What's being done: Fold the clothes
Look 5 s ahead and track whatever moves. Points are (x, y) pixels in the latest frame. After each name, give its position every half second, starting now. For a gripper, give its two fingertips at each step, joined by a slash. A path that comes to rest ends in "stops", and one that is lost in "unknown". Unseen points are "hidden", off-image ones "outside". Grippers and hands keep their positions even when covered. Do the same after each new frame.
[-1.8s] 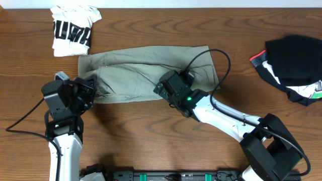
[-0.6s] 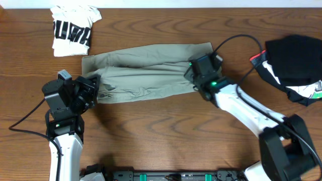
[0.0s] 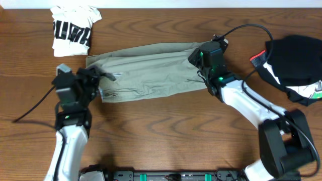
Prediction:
robot's left gripper: (95, 66)/(95, 65) (95, 68)/(98, 59) (95, 60)/(103, 52) (112, 83)/(125, 75) (128, 93)/(143, 86) (142, 82)/(142, 81) (154, 87)/(155, 87) (154, 75)/(155, 75) (155, 81)/(155, 81) stops
robot's right gripper: (198, 50)/(198, 50) (201, 46)/(213, 53) (203, 48)/(226, 52) (204, 59)/(229, 62) (192, 68)/(206, 71) (207, 66)/(207, 66) (202, 55)/(202, 55) (191, 61)/(191, 61) (189, 60)/(189, 60) (199, 50)/(199, 50) (222, 37)/(222, 37)

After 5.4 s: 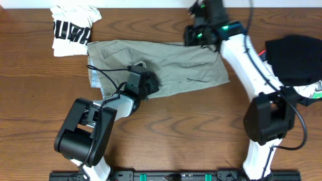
khaki green shorts: (152, 69) (152, 69) (152, 69) (154, 68) (155, 67) (155, 67) (155, 67) (155, 67) (155, 67) (156, 66) (157, 65)
robot's right gripper: (183, 38)/(183, 38) (166, 59)/(166, 59) (164, 63)/(164, 63) (176, 53)/(176, 53) (206, 40)/(206, 40) (223, 32)/(223, 32) (198, 46)/(198, 46) (185, 63)/(185, 63) (188, 59)/(188, 59) (202, 45)/(202, 45) (244, 45)/(244, 45)

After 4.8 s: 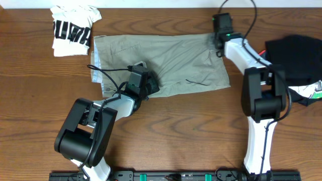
khaki green shorts: (157, 65) (157, 65) (156, 64) (155, 64) (155, 64) (155, 64) (155, 64) (155, 64) (155, 65) (154, 66) (152, 69)
robot's left gripper: (154, 83)/(155, 82) (154, 83)/(155, 82) (148, 81)/(166, 75) (148, 81)/(166, 75) (148, 81)/(166, 75) (148, 81)/(166, 75) (148, 81)/(166, 75) (148, 81)/(166, 75) (148, 81)/(166, 75) (147, 82)/(165, 77) (131, 90)/(152, 86)
robot's right gripper: (223, 41)/(223, 41) (244, 39)/(250, 40) (217, 58)/(236, 66) (196, 71)/(209, 78) (199, 68)/(208, 74) (204, 66)/(208, 68) (207, 69)/(207, 69) (211, 67)/(211, 67) (213, 76)/(213, 76) (223, 80)/(225, 81) (213, 68)/(226, 73)

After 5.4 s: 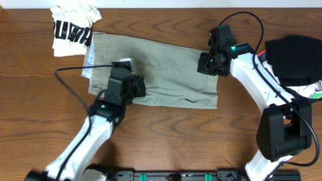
khaki green shorts: (150, 72) (150, 72) (150, 72) (150, 72) (157, 79) (171, 82) (174, 82) (173, 82) (168, 86) (162, 89) (156, 93)
robot's left gripper: (138, 77)/(143, 77) (146, 68)/(146, 68) (138, 76)/(138, 76) (130, 76)/(130, 76) (122, 89)/(122, 89) (118, 85)/(119, 84) (148, 92)/(148, 92) (152, 103)/(152, 103) (148, 109)/(149, 109) (134, 110)/(135, 110) (126, 112)/(127, 111)
robot's right gripper: (202, 69)/(202, 69) (185, 72)/(185, 72) (184, 81)/(184, 81) (188, 86)/(188, 86) (206, 88)/(206, 88) (225, 91)/(225, 91) (200, 92)/(202, 93) (194, 96)/(197, 96) (207, 100)/(207, 100) (219, 106)/(219, 106) (233, 111)/(233, 111)

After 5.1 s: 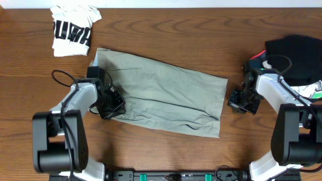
robot's left gripper: (124, 112)/(125, 111) (121, 103)/(122, 103) (153, 102)/(154, 101) (169, 109)/(169, 109) (164, 123)/(165, 123) (152, 127)/(152, 127) (149, 114)/(149, 114) (158, 112)/(158, 112) (159, 114)/(160, 114) (159, 114)/(160, 114) (157, 116)/(158, 116)
robot's right gripper: (234, 111)/(234, 111) (211, 107)/(211, 107) (199, 103)/(199, 103) (200, 112)/(200, 112) (203, 117)/(203, 117) (216, 114)/(216, 114) (233, 109)/(233, 109) (203, 114)/(203, 114) (199, 124)/(199, 124) (204, 131)/(204, 131) (213, 138)/(213, 138)

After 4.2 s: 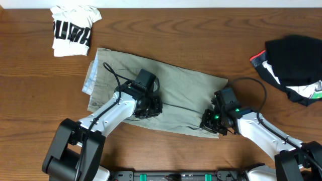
khaki green shorts: (155, 94) (155, 94) (155, 94) (155, 95) (155, 95) (155, 95) (151, 97) (147, 100) stops
robot's left gripper: (160, 113)/(160, 113) (159, 116)/(159, 116) (153, 116)/(153, 116) (152, 117)/(152, 116) (152, 116)/(152, 116) (152, 117)/(152, 117) (146, 118)/(146, 118) (135, 119)/(136, 118) (123, 110)/(144, 104) stops
robot's right gripper: (201, 126)/(201, 126) (206, 135)/(206, 135) (216, 136)/(216, 136) (213, 113)/(213, 113) (211, 109)/(212, 109) (205, 126)/(205, 126) (214, 130)/(214, 130) (220, 127)/(220, 127) (204, 118)/(219, 126) (204, 118)/(218, 127) (194, 111)/(208, 121)

